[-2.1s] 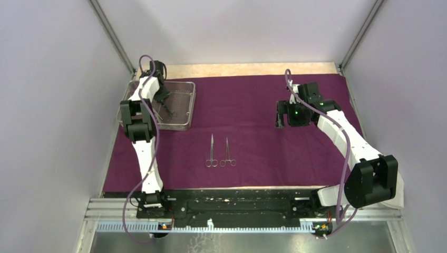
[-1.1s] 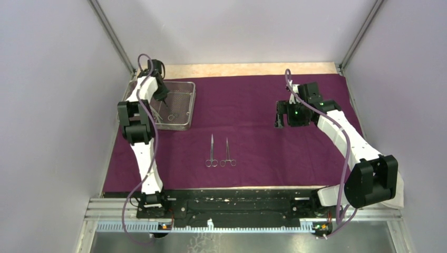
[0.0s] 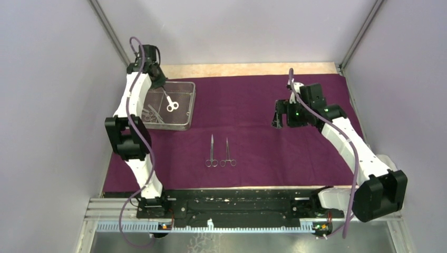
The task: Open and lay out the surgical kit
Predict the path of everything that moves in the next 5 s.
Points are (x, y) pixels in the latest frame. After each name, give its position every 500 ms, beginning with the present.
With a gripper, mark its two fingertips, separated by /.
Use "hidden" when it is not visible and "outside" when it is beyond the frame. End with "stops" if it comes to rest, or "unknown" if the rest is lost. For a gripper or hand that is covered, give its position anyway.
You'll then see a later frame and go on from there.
small steel scissors: (169, 100) (225, 125) (239, 146) (245, 153) stops
steel tweezers: (155, 114) (155, 114) (155, 114) (155, 114) (155, 114) (155, 114) (155, 114) (155, 114) (155, 114) (155, 114) (163, 110)
robot's left gripper: (163, 85)/(163, 85) (225, 108)/(225, 108) (249, 140)/(249, 140) (242, 139)/(242, 139) (243, 138)/(243, 138) (240, 138)/(242, 138) (235, 132)/(250, 133) (172, 103)/(188, 98) (147, 110)/(158, 106) (154, 120)/(159, 118) (161, 116)/(162, 116)
robot's right gripper: (272, 124)/(288, 122) (278, 120)/(297, 119) (282, 122)/(302, 122) (284, 124)/(305, 123) (284, 124)/(305, 124) (284, 127)/(305, 126) (282, 130)/(302, 129) (275, 135)/(294, 132) (270, 133)/(288, 131) (269, 130)/(287, 127) (269, 129)/(287, 127)

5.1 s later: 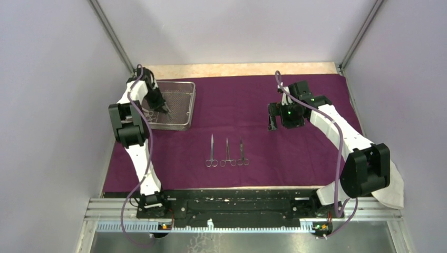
broad-bladed steel scissors: (144, 114) (143, 113) (143, 113) (143, 113) (143, 113) (145, 111) (149, 108) (150, 103) (159, 98) (196, 98) (224, 120)
flat steel handle: (140, 108) (140, 108) (140, 108) (140, 108) (140, 108) (143, 105) (148, 102) (149, 101) (149, 101) hidden (149, 101)
robot's left gripper: (165, 111)/(167, 111) (145, 114)/(151, 110) (135, 110)/(137, 108) (136, 111)/(138, 109) (137, 111)/(138, 110) (140, 110)/(140, 109) (147, 106)/(147, 106) (148, 99)/(148, 99) (156, 94)/(156, 94) (196, 90)/(196, 90) (232, 108)/(232, 108)
robot's right gripper: (269, 129)/(287, 127) (269, 129)/(287, 127) (271, 129)/(288, 127) (270, 129)/(288, 128) (270, 129)/(287, 128) (270, 129)/(287, 128) (270, 128)/(288, 127) (269, 129)/(286, 127) (266, 127)/(283, 125) (254, 122)/(268, 123) (244, 112)/(250, 117)

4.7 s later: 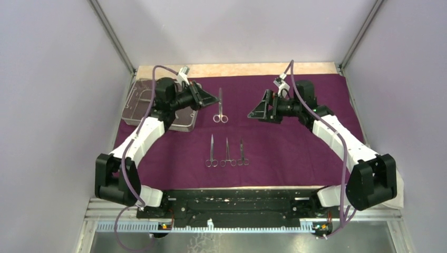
broad-bladed steel scissors: (221, 107) (228, 131) (233, 150) (233, 150) (233, 150) (233, 150) (233, 150) (232, 148) (228, 143) (224, 138) (221, 138)
robot's left gripper: (218, 98)/(218, 98) (233, 108)/(234, 108) (236, 135)/(243, 135) (224, 148)/(232, 154) (231, 147)/(234, 151) (233, 148)/(236, 152) (234, 149)/(235, 151) (234, 149)/(234, 150) (232, 140)/(232, 140) (224, 135)/(225, 135) (221, 136)/(222, 136)
robot's right gripper: (248, 116)/(257, 119) (254, 113)/(262, 120) (264, 133)/(273, 139) (264, 139)/(272, 144) (264, 141)/(272, 146) (264, 141)/(272, 146) (264, 141)/(272, 146) (264, 141)/(272, 146) (257, 142)/(264, 147) (253, 144)/(259, 148) (256, 144)/(263, 147)

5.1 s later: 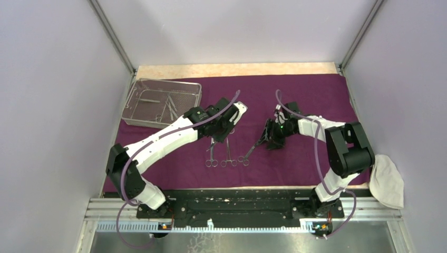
broad-bladed steel scissors: (221, 138) (221, 138) (217, 133) (215, 131) (214, 131) (213, 130) (212, 129) stops
robot's left gripper: (221, 136)/(222, 136) (221, 136)/(222, 136) (217, 130)/(217, 130) (215, 129)/(215, 129) (215, 129)/(215, 129) (214, 128)/(214, 128) (212, 127)/(213, 127) (211, 126)/(212, 127) stops
robot's right gripper: (258, 144)/(265, 148) (256, 137)/(266, 140) (247, 144)/(254, 147) (250, 154)/(252, 155) (249, 152)/(252, 154) (248, 150)/(251, 152) (249, 152)/(251, 153) (251, 151)/(252, 152) (248, 148)/(249, 148) (247, 150)/(248, 150) (245, 151)/(246, 151)

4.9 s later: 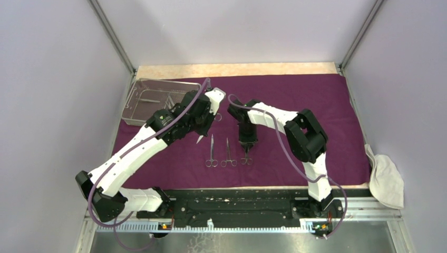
broad-bladed steel scissors: (210, 127) (209, 127) (209, 127) (215, 130) (226, 137) (229, 139) (229, 138) (238, 130) (240, 127) (234, 124) (228, 110)
robot's left gripper: (209, 125)/(210, 125) (209, 125)/(209, 125) (208, 124)/(209, 125) (216, 127)/(216, 127) (230, 136)/(230, 136) (230, 138)/(230, 138) (228, 138)/(229, 139) (214, 132)/(225, 135) (224, 145)/(225, 145) (211, 129)/(218, 132) (207, 110)/(213, 124)
robot's right gripper: (246, 150)/(247, 150) (244, 151)/(245, 151) (242, 149)/(246, 149) (248, 133)/(258, 135) (237, 113)/(241, 119) (228, 127)/(231, 130) (229, 133)/(229, 133) (240, 125)/(240, 125) (240, 120)/(240, 120) (239, 118)/(239, 118) (236, 101)/(236, 101)

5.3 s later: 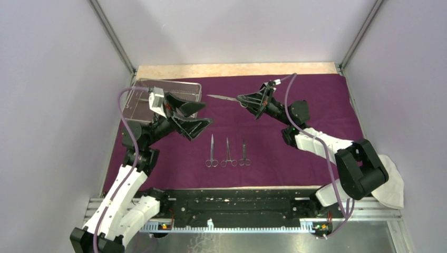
broad-bladed steel scissors: (228, 99) (228, 96) (226, 94) (223, 96) (232, 104) (240, 116) (244, 121) (249, 128) (257, 143) (258, 152) (257, 150)
robot's left gripper: (206, 104)/(213, 117) (215, 99)/(217, 96) (212, 98)/(214, 89) (215, 89)/(216, 86) (223, 94)/(223, 94) (237, 107)/(237, 107) (238, 110)/(238, 110) (237, 110)/(237, 110) (210, 112)/(225, 106) (196, 111)/(213, 107) (196, 111)/(213, 107)
robot's right gripper: (236, 96)/(236, 96) (236, 94)/(236, 94) (234, 92)/(234, 92) (232, 95)/(232, 95) (248, 98)/(252, 104) (240, 121)/(247, 116) (240, 123)/(245, 119) (239, 124)/(241, 122) (255, 143)/(255, 143) (257, 153)/(257, 153) (257, 151)/(257, 151)

